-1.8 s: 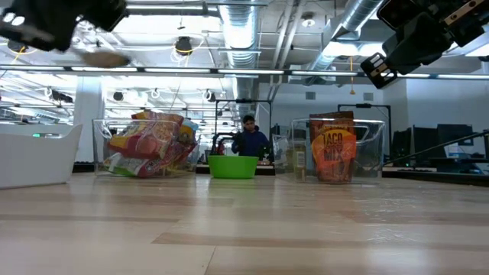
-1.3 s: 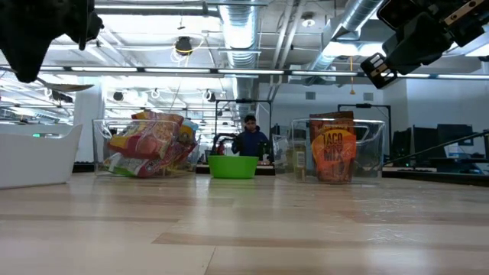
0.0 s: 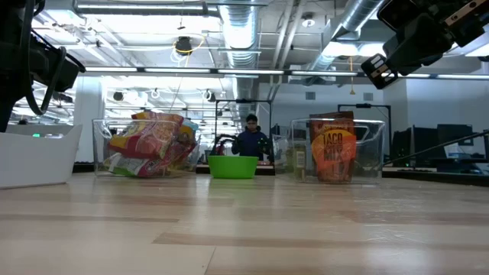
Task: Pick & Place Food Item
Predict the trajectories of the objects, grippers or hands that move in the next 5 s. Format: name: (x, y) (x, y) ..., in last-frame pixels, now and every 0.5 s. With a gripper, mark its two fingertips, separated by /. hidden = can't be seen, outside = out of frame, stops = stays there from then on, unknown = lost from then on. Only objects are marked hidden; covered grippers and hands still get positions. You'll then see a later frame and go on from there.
robot's left gripper: outside outside outside outside outside (47, 103)/(47, 103) outside outside outside outside outside
robot's right gripper: (387, 63)/(387, 63) (387, 63)/(387, 63) (387, 63)/(387, 63) (387, 63)/(387, 63) (387, 63)/(387, 63) (387, 63)/(387, 63) (387, 63)/(387, 63) (387, 63)/(387, 63) (387, 63)/(387, 63) (387, 63)/(387, 63) (380, 47)/(380, 47)

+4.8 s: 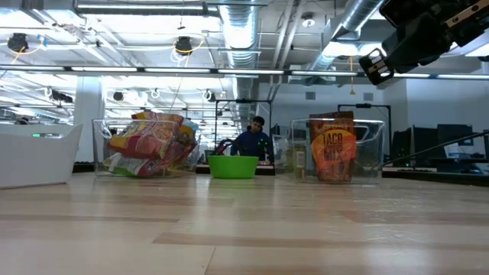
robot's left gripper: outside outside outside outside outside outside outside outside (75, 22)/(75, 22) (85, 7)/(85, 7) outside
robot's right gripper: (386, 62)/(386, 62) (391, 38)/(391, 38) outside (380, 18)/(380, 18) (358, 15)/(358, 15) (382, 12)/(382, 12) (384, 26)/(384, 26) stops

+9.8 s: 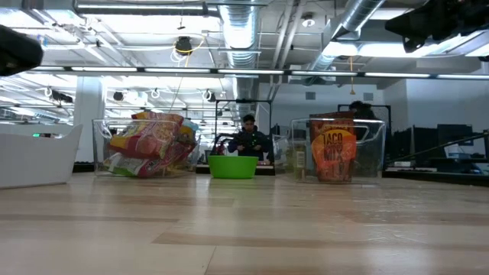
green food carton: hidden hidden hidden hidden hidden hidden hidden hidden (4, 32) (65, 37) (171, 37)
robot's left gripper: outside outside outside outside outside outside outside outside outside (81, 88)/outside (176, 79)/(134, 42)

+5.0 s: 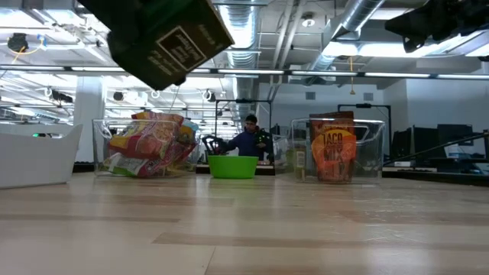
green food carton: (171, 37) (200, 38) (230, 39) (252, 36) (261, 34) (260, 35) (259, 37) (259, 38) (261, 42) (263, 46) (263, 48)
robot's left gripper: (176, 79)/(134, 42) (196, 83)/(154, 58) (240, 73)/(211, 58) (260, 64)/(243, 44) (262, 66)/(251, 44) (261, 67)/(249, 47) (261, 66)/(249, 47) (262, 66)/(249, 47) (262, 71)/(254, 57) (261, 74)/(256, 61) (261, 75)/(257, 63)
robot's right gripper: (384, 27)/(384, 27) (384, 27)/(384, 27) (384, 27)/(384, 27) (384, 27)/(384, 27) (384, 27)/(384, 27) (384, 27)/(384, 27) (384, 27)/(384, 27) (384, 19)/(384, 19) (364, 34)/(364, 34) (349, 39)/(349, 39) (337, 43)/(337, 43)

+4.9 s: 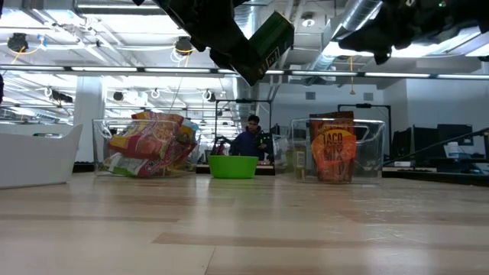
green food carton: (263, 47) (263, 49) (263, 49) (263, 49) (263, 49) (269, 42) (275, 34) (277, 31) stops
robot's left gripper: (261, 75)/(257, 63) (261, 76)/(257, 64) (261, 75)/(258, 64) (261, 75)/(258, 64) (261, 75)/(258, 64) (269, 67)/(267, 54) (274, 60)/(274, 45) (276, 58)/(277, 42) stops
robot's right gripper: (339, 45)/(339, 45) (318, 27)/(318, 27) (298, 30)/(298, 30) (295, 12)/(293, 21) outside/(292, 28) (290, 18)/(287, 41) (287, 13)/(285, 37) (285, 7)/(283, 32) stops

